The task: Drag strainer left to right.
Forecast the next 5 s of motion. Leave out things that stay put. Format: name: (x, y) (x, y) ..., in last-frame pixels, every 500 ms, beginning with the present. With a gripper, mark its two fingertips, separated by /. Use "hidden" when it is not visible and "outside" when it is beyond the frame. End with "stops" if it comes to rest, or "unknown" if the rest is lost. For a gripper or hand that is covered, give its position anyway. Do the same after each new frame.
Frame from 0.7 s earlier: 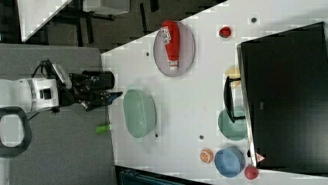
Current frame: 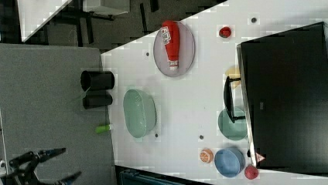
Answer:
green oval strainer: (139, 113) (139, 113) (139, 113) (139, 113) (139, 113) (141, 113) (144, 114) (153, 113) (163, 111) (172, 109) (182, 108)
black robot gripper: (66, 150)/(81, 173) (88, 137)/(99, 157) (111, 124)/(118, 142) (128, 114)/(132, 132) (138, 109)/(141, 128) (144, 105)/(147, 126) (147, 103)/(151, 123) (156, 101)/(160, 123) (168, 100)/(171, 123) (180, 99)/(181, 123) (192, 97)/(193, 122)

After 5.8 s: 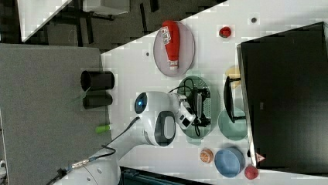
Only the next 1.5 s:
black robot gripper: (210, 94)/(210, 122) (178, 95)/(181, 122) (146, 96)/(152, 122) (129, 97)/(136, 123)

